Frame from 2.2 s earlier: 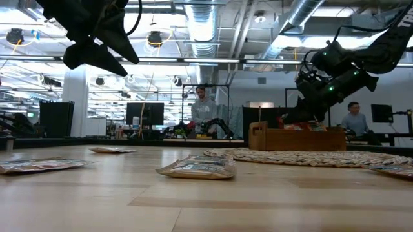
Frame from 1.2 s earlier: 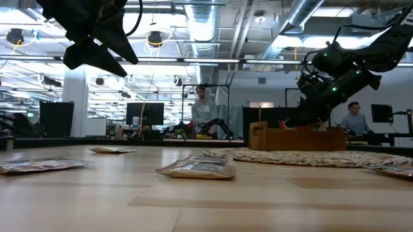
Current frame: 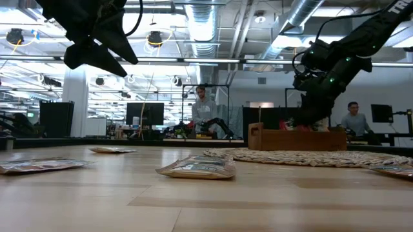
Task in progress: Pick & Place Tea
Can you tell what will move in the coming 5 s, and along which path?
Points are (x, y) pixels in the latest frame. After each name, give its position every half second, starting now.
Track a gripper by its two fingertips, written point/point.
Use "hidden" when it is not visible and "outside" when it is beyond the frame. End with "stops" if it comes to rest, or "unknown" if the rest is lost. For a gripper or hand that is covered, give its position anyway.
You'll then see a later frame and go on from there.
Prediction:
robot's left gripper: (128, 74)/(137, 63) (128, 75)/(137, 63) (129, 72)/(137, 59) (125, 72)/(131, 57) (130, 68)/(137, 52) (144, 54)/(150, 37) (142, 57)/(150, 41) (99, 103)/(117, 94) (111, 99)/(128, 88) (118, 95)/(135, 84) (98, 116)/(117, 110)
robot's right gripper: (294, 125)/(297, 129) (305, 108)/(308, 111) (298, 63)/(297, 74) (329, 32)/(325, 49) (380, 56)/(376, 72) (381, 64)/(377, 79) (379, 62)/(375, 78) (356, 51)/(353, 67) (346, 54)/(344, 69) (346, 54)/(343, 69) (324, 60)/(321, 71)

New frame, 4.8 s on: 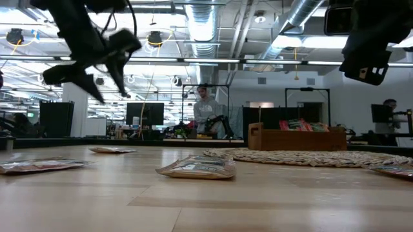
brown tea packet: (112, 150) (112, 150) (112, 150) (112, 150) (110, 147) (111, 146) (130, 140) (140, 148) (142, 150) (142, 150) (141, 146)
robot's left gripper: (107, 104)/(125, 95) (103, 119)/(121, 113) (101, 136)/(121, 132) (105, 139)/(129, 134) (102, 155)/(129, 151) (101, 158)/(118, 156) (128, 146)/(137, 145) (150, 129)/(157, 128) (137, 133)/(147, 132) (134, 138)/(156, 135) (131, 157)/(157, 156)
robot's right gripper: (345, 55)/(342, 70) (313, 48)/(310, 56) (324, 33)/(321, 42) (326, 35)/(323, 44) (325, 35)/(323, 44) (325, 34)/(322, 43) (319, 14)/(316, 25) (316, 17)/(314, 27) stops

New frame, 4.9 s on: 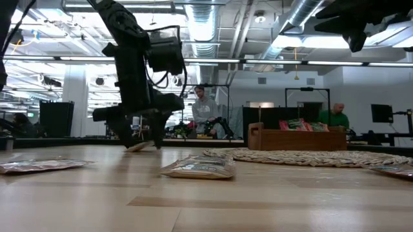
brown tea packet: (141, 146) (141, 146) (148, 144) (179, 92) (210, 41) (215, 38) (210, 40) (211, 40) (212, 41) (213, 40) (216, 44)
robot's left gripper: (133, 152)/(159, 150) (130, 158)/(149, 159) (141, 157)/(144, 157) (171, 122)/(172, 122) (210, 48)/(211, 48) (214, 44)/(216, 45) (209, 47)/(211, 47) (210, 47)/(211, 48) (212, 46)/(213, 46) (212, 45)/(213, 45) (195, 34)/(201, 42)
robot's right gripper: (316, 19)/(315, 29) (316, 19)/(314, 29) (316, 19)/(314, 29) (312, 21)/(312, 32) (277, 29)/(280, 52) (248, 20)/(248, 44) (220, 20)/(221, 44) (218, 30)/(219, 45) (219, 34)/(219, 40) (219, 39)/(219, 39) (222, 47)/(222, 47)

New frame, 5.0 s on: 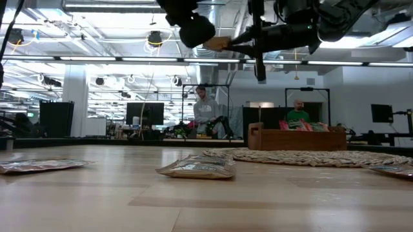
brown tea packet: (216, 44) (246, 68) (270, 87) (270, 110) (271, 117) (270, 128) (269, 133) stops
robot's left gripper: (195, 34)/(201, 42) (177, 51)/(181, 61) (176, 82)/(183, 83) (175, 86)/(183, 85) (175, 85)/(183, 84) (177, 84)/(185, 84) (177, 84)/(185, 84) (181, 83)/(189, 82) stops
robot's right gripper: (222, 47)/(222, 47) (248, 63)/(248, 63) (272, 79)/(272, 79) (268, 103)/(268, 103) (270, 111)/(270, 111) (266, 115)/(266, 115) (269, 127)/(269, 127) (268, 126)/(267, 126) (267, 121)/(259, 120) (267, 103)/(260, 101) (298, 32)/(292, 38)

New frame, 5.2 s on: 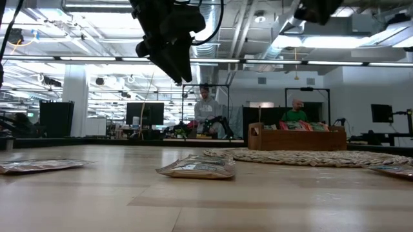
brown tea packet: (400, 171) (400, 171) (400, 171) (400, 171) (400, 171) (403, 172) (408, 170) (408, 166) (403, 148) (392, 127) (331, 92)
robot's left gripper: (182, 82)/(190, 81) (194, 77)/(201, 76) (193, 80)/(200, 76) (193, 80)/(201, 76) (194, 80)/(201, 76) (194, 81)/(201, 75) (195, 80)/(202, 74) (196, 79)/(204, 73) (198, 78)/(205, 72) (199, 78)/(206, 72) (202, 76)/(210, 69)
robot's right gripper: (330, 16)/(322, 26) (390, 14)/(381, 32) (391, 64)/(395, 75) outside (390, 161)/outside (398, 172)/outside outside outside outside outside (302, 70)/(302, 70)

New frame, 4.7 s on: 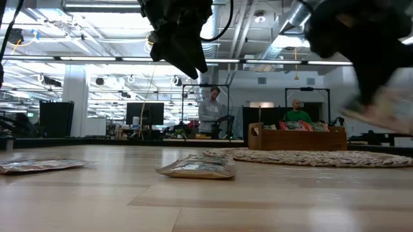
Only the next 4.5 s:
brown tea packet: (382, 111) (296, 80) (286, 94) (276, 108) (265, 122) (266, 125) (266, 130) stops
robot's left gripper: (199, 78)/(206, 71) (204, 74)/(212, 67) (205, 74)/(213, 67) (205, 73)/(213, 66) (206, 73)/(214, 66) (208, 72)/(217, 64) (211, 70)/(220, 61) (214, 68)/(223, 59) (214, 68)/(222, 59) (160, 102)/(167, 102)
robot's right gripper: (370, 107)/(370, 107) (291, 73)/(291, 73) (264, 88)/(264, 88) (263, 103)/(263, 103) (260, 116)/(260, 116) (260, 119)/(260, 119) (264, 122)/(265, 123) (267, 111)/(270, 114) (269, 89)/(271, 95) (299, 26)/(296, 40)

